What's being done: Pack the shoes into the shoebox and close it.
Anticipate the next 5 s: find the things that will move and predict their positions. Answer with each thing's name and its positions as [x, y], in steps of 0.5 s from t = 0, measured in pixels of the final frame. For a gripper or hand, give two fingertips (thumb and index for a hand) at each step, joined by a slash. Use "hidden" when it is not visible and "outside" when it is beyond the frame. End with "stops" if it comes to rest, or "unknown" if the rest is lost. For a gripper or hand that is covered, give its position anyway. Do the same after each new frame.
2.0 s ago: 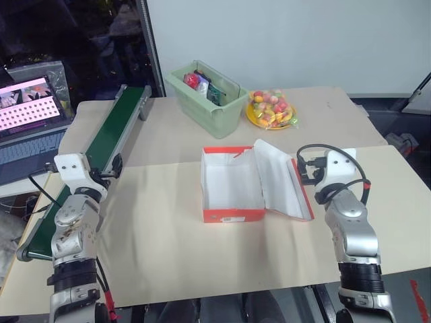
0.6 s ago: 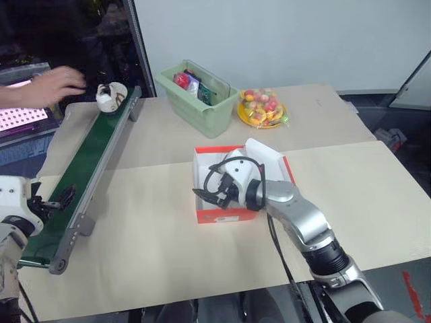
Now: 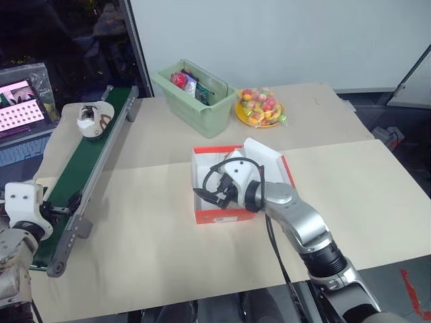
white sneaker with brown marking: [96, 120] [82, 142] [73, 162] [99, 159] [166, 132] [209, 135] [221, 128] [223, 123] [231, 127] [233, 153] [234, 178]
left gripper: [44, 187]/[80, 191] [43, 181]/[79, 186] [47, 181]/[81, 184] [79, 166]/[111, 169] [146, 138]/[172, 145] [190, 143]/[217, 151] [201, 139]/[226, 148] [198, 139]/[223, 157] [197, 149]/[214, 170] [194, 161]/[207, 186] [197, 162]/[209, 188]
right gripper: [193, 190]/[210, 168] [193, 187]/[211, 166] [194, 184]/[213, 164] [203, 169]/[218, 160] [222, 135]/[224, 154] [209, 134]/[217, 150] [219, 122]/[223, 140] [222, 117]/[226, 135] [229, 122]/[234, 130] [227, 149]/[236, 143] [228, 173]/[234, 157]

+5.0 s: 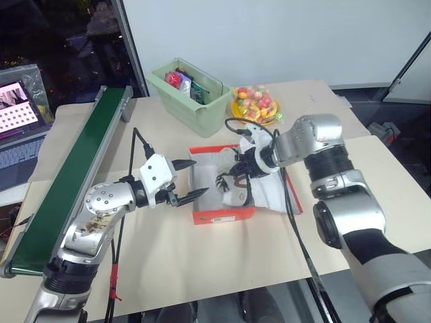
white sneaker with brown marking: [234, 178] [226, 182] [232, 181] [230, 182] [228, 182] [228, 182] [228, 182] [228, 182] [228, 182] [232, 182] [232, 182]
white sneaker with brown marking: hidden hidden hidden [44, 81] [108, 92] [98, 111] [88, 130] [76, 152] [63, 178] [63, 179] [89, 112]
left gripper: [197, 162]/[209, 188] [197, 161]/[209, 188] [147, 130]/[172, 145] [61, 147]/[100, 147] [48, 155]/[87, 155] [48, 157]/[87, 157] [48, 159]/[87, 159] [44, 164]/[80, 167] [44, 176]/[76, 185] [44, 172]/[70, 180] [71, 121]/[96, 126]
right gripper: [228, 173]/[234, 157] [213, 172]/[223, 156] [204, 130]/[227, 123] [220, 175]/[231, 159] [208, 184]/[228, 162] [202, 191]/[221, 167] [197, 197]/[214, 171] [197, 195]/[214, 168] [201, 184]/[220, 159] [199, 179]/[219, 155] [204, 154]/[226, 143]
human hand: outside outside outside [44, 70]/[61, 78] [104, 78]/[119, 83] outside outside outside outside outside outside

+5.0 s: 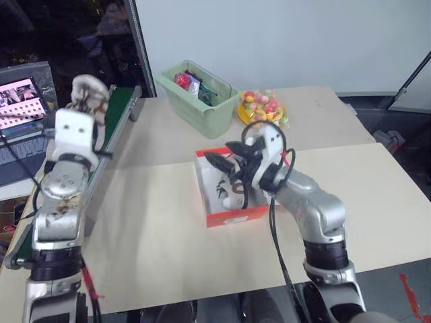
white sneaker with brown marking: [232, 182] [229, 181] [226, 181] [226, 181] [226, 181] [226, 181] [226, 181] [223, 181] [220, 181] [227, 180] [232, 179]
white sneaker with brown marking: [89, 112] [175, 125] [204, 128] [218, 129] [219, 127] [226, 122] [214, 159] [205, 178] [199, 183] [202, 188] [206, 186]
red shoebox with hinged lid: [247, 182] [244, 181] [242, 181] [242, 181] [242, 181] [241, 181] [241, 181] [238, 180] [235, 180] [234, 180] [239, 180]
left gripper: [71, 121]/[96, 126] [158, 127]/[179, 130] [189, 129]/[207, 133] [203, 131]/[221, 133] [201, 126]/[221, 133] [194, 135]/[209, 147] [176, 169]/[185, 187] [173, 174]/[181, 191] [174, 174]/[182, 192] [175, 172]/[183, 190] [181, 168]/[188, 186]
right gripper: [204, 154]/[226, 143] [213, 120]/[223, 150] [213, 112]/[220, 140] [214, 114]/[220, 133] [217, 115]/[222, 132] [225, 109]/[229, 119] [205, 146]/[212, 140] [194, 167]/[202, 158] [191, 173]/[200, 162] [197, 169]/[209, 155] [213, 129]/[223, 128]

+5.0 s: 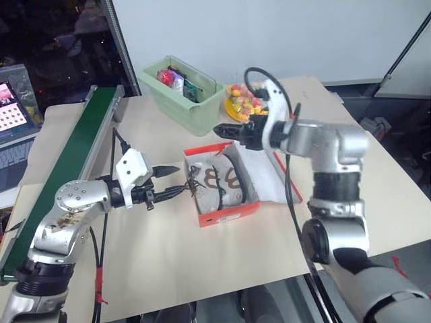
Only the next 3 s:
red shoebox with hinged lid: [239, 180] [240, 180] [243, 181] [237, 178] [223, 177] [219, 182] [212, 185]
left gripper: [181, 168]/[188, 186] [185, 173]/[192, 190] [188, 174]/[195, 192] [182, 168]/[189, 187] [168, 163]/[175, 181] [164, 169]/[171, 187] [168, 171]/[175, 190]
right gripper: [213, 129]/[223, 128] [272, 225]/[280, 224] [276, 213]/[279, 208] [284, 188]/[287, 187] [261, 164]/[263, 167] [227, 178]/[230, 177] [207, 190]/[210, 187]

